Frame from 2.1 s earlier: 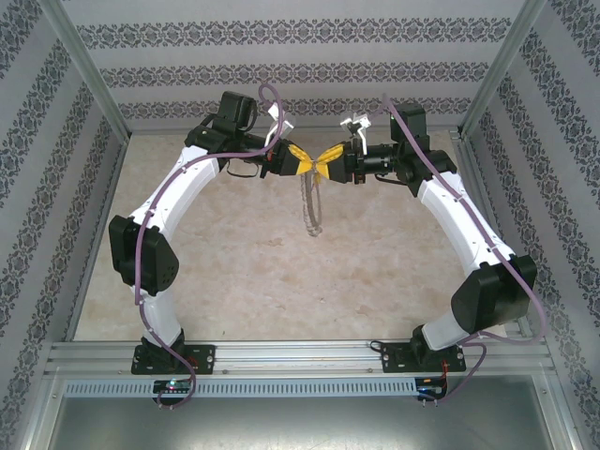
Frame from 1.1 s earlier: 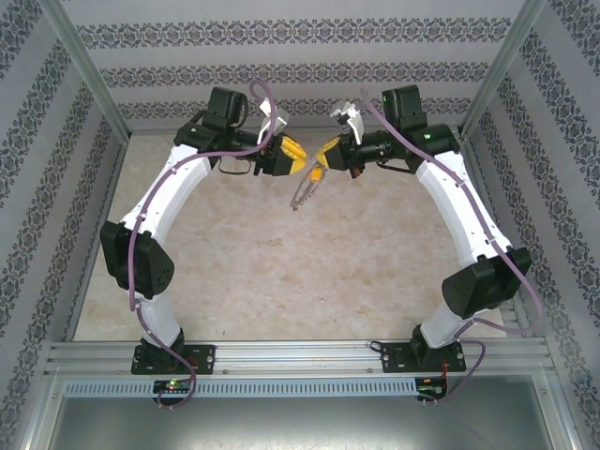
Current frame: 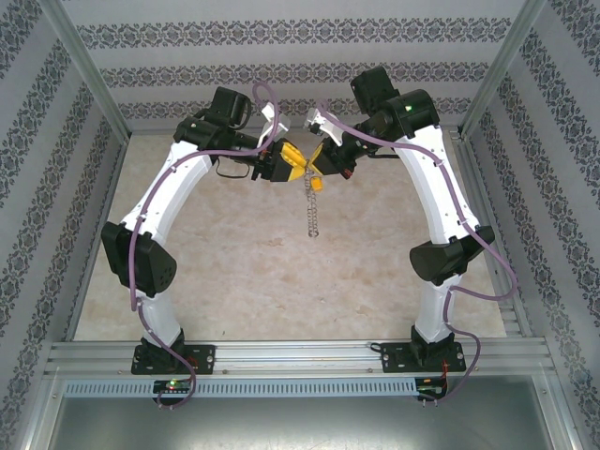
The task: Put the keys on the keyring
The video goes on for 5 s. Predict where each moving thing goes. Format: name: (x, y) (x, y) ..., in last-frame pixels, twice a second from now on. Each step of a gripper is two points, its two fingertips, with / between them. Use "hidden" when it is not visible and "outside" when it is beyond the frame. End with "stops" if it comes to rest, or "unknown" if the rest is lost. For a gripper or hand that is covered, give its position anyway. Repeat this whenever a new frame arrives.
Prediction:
large metal keyring with small rings: (311, 200) (309, 201) (308, 197) (311, 194) (314, 191) (317, 188) (311, 188) (301, 187) (310, 182) (309, 195) (305, 201)
robot's left gripper: (305, 165)/(303, 173) (309, 169)/(307, 176) (309, 169)/(308, 176) (309, 169)/(309, 169) (312, 166)/(312, 166) stops
robot's right gripper: (311, 168)/(312, 168) (311, 167)/(311, 167) (311, 167)/(311, 167) (311, 167)/(311, 166) (338, 166)/(346, 157) (319, 174)/(324, 164) (316, 176)/(316, 175) (309, 183)/(309, 183) (302, 191)/(304, 183) (334, 172)/(337, 165) (319, 169)/(320, 163)

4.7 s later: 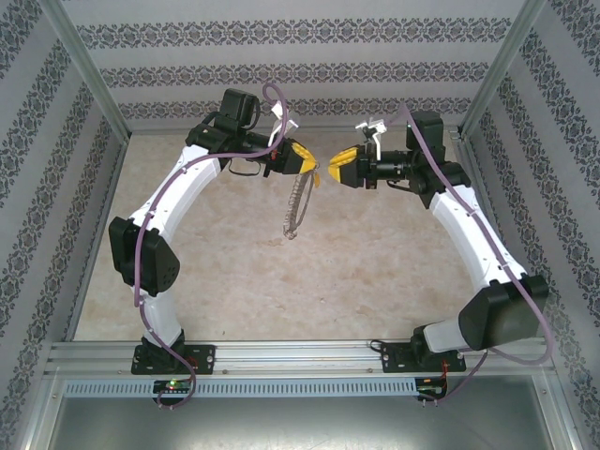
large metal keyring with small rings: (300, 201) (309, 201) (320, 182) (316, 183) (317, 198) (313, 204) (309, 196) (312, 203) (320, 201) (316, 195) (312, 190)
robot's left gripper: (314, 164)/(314, 164) (314, 163)/(314, 163) (313, 160)/(313, 164) (303, 154)/(302, 162) (302, 159)/(301, 167) (310, 167)/(309, 173) (312, 169)/(311, 173) (311, 172)/(311, 172) (315, 169)/(315, 169) (316, 163)/(316, 163) (317, 161)/(317, 161)
robot's right gripper: (328, 171)/(330, 165) (316, 167)/(318, 161) (317, 162)/(317, 161) (316, 155)/(316, 155) (316, 168)/(316, 168) (315, 171)/(315, 171) (315, 172)/(315, 171) (316, 172)/(317, 168) (338, 170)/(344, 161) (325, 181)/(329, 173) (315, 185)/(316, 182)

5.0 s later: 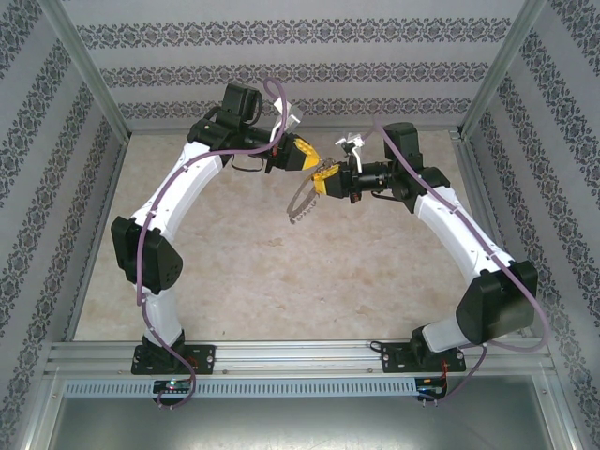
large metal keyring with small rings: (312, 190) (302, 181) (308, 186) (315, 190) (320, 187) (326, 184) (331, 182) (314, 185) (317, 197) (318, 195) (319, 192)
key with yellow tag: (319, 185) (312, 181) (312, 173) (312, 166) (317, 167) (322, 169) (324, 164) (315, 180) (319, 188) (320, 185) (322, 183)
robot's left gripper: (317, 161)/(317, 161) (317, 160)/(317, 160) (320, 163)/(320, 163) (320, 164)/(320, 164) (321, 163)/(321, 163) (321, 161)/(321, 162) (308, 150)/(307, 158) (304, 159)/(303, 167) (306, 168)/(305, 174) (312, 170)/(311, 175) (316, 171)/(315, 176)
robot's right gripper: (315, 184)/(315, 182) (307, 178)/(307, 178) (324, 181)/(327, 174) (333, 169)/(335, 163) (323, 169)/(325, 165) (323, 167)/(323, 167) (327, 149)/(327, 149) (317, 165)/(317, 164) (321, 173)/(321, 173) stops

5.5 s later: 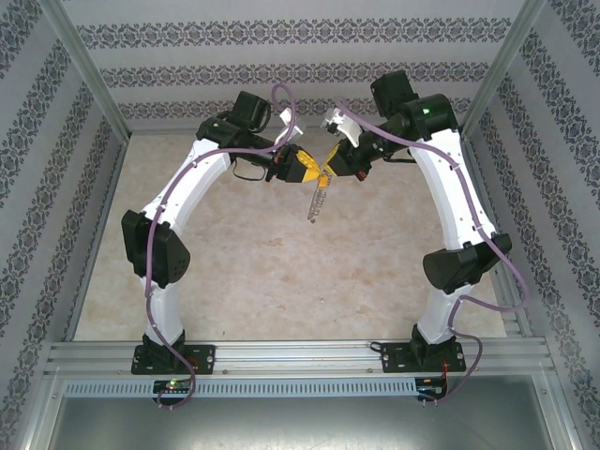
large metal keyring with small rings: (321, 190) (315, 195) (320, 202) (325, 206) (316, 214) (308, 219) (310, 219) (314, 216) (313, 217) (310, 223) (313, 214)
key with yellow tag: (323, 181) (322, 181) (321, 190) (323, 203) (319, 205) stops
robot's left gripper: (318, 174)/(317, 175) (317, 171)/(315, 176) (311, 168)/(308, 174) (304, 177)/(301, 186) (303, 181)/(299, 190) (305, 185)/(301, 193) (308, 183)/(303, 192) (312, 186)/(307, 193) (313, 187)/(309, 193) stops
robot's right gripper: (325, 169)/(325, 169) (324, 167)/(324, 167) (323, 175)/(323, 175) (325, 188)/(325, 188) (321, 192)/(321, 192) stops

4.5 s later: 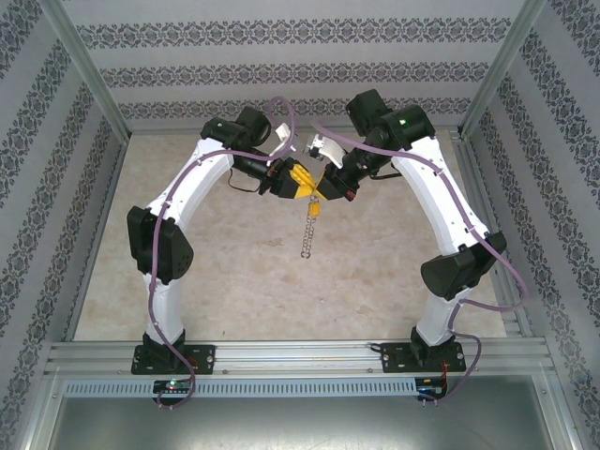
large metal keyring with small rings: (310, 223) (313, 214) (312, 212) (313, 214) (315, 218) (319, 222) (323, 221) (327, 212) (327, 208) (324, 206) (323, 204)
key with yellow tag: (314, 209) (316, 205) (316, 205) (317, 206) (319, 205) (322, 207) (326, 209) (328, 204) (328, 199) (328, 196) (326, 194)
robot's left gripper: (313, 189)/(311, 193) (315, 188)/(312, 192) (315, 189)/(313, 194) (314, 192)/(314, 192) (315, 190)/(315, 190) (316, 189)/(316, 189) (322, 194)/(322, 194) (324, 188)/(324, 188) (324, 181)/(324, 181) stops
robot's right gripper: (317, 194)/(317, 194) (318, 192)/(318, 192) (318, 192)/(318, 192) (319, 193)/(319, 192) (320, 190)/(320, 190) (320, 189)/(325, 182) (334, 169)/(344, 157) (340, 176)/(348, 172) (336, 185)/(342, 178) (332, 184)/(336, 179) (330, 183)/(331, 182)

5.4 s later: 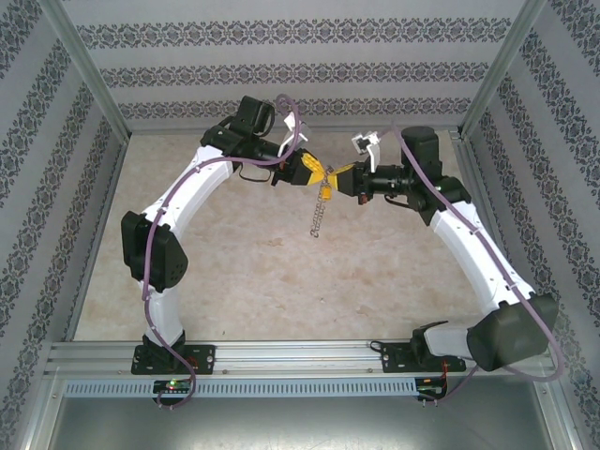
large metal keyring with small rings: (322, 202) (314, 197) (323, 202) (327, 207) (324, 202) (336, 186) (337, 179) (334, 173) (333, 165) stops
key with yellow tag: (325, 192) (315, 188) (321, 194) (328, 194) (329, 190) (338, 180) (339, 172) (338, 164) (335, 154) (329, 154) (332, 158)
robot's left gripper: (322, 175)/(322, 177) (303, 156)/(303, 160) (303, 158)/(302, 162) (302, 160)/(301, 165) (309, 171)/(307, 175) (310, 178)/(310, 183) (289, 153)/(304, 150) (290, 168)/(301, 150) (312, 186)/(310, 158) (318, 183)/(310, 157) (319, 172)/(308, 148)
robot's right gripper: (329, 179)/(330, 178) (321, 171)/(321, 171) (324, 183)/(324, 182) (330, 183)/(330, 183) (333, 180)/(333, 179) (343, 168)/(343, 168) (347, 160)/(347, 159) (343, 152)/(343, 152) (339, 142)/(339, 142) stops

